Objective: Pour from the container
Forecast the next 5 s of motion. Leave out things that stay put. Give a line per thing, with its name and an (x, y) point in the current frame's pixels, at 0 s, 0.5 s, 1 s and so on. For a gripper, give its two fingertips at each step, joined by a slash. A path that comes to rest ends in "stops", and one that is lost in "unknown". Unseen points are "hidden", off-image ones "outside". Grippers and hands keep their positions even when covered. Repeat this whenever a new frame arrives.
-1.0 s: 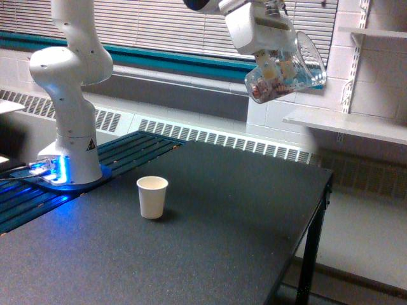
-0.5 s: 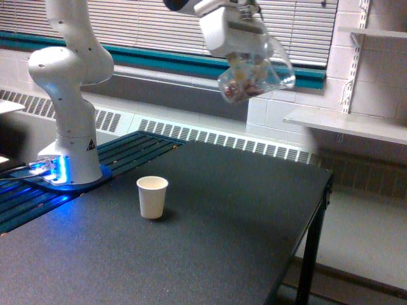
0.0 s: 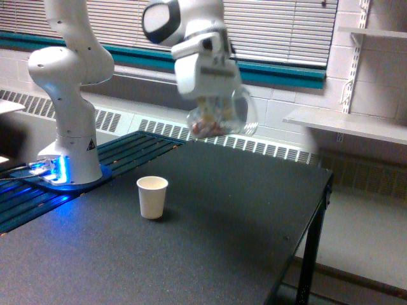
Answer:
clear plastic container: (223, 116) (203, 127) (182, 138) (169, 135) (157, 133) (144, 130) (142, 129) (140, 128) (137, 131) (135, 134) (133, 137)
small reddish pieces: (207, 129) (187, 138) (167, 147) (155, 144) (143, 140) (131, 137) (130, 135) (128, 133) (127, 135) (129, 141) (133, 148)
white robot gripper: (209, 122)/(228, 119) (189, 132)/(207, 130) (169, 142)/(186, 140) (157, 138)/(174, 137) (145, 135)/(162, 135) (134, 131)/(149, 132) (131, 130)/(147, 131) (129, 129)/(145, 130) (126, 131)/(142, 133) (123, 134)/(139, 136) (121, 136)/(137, 139)

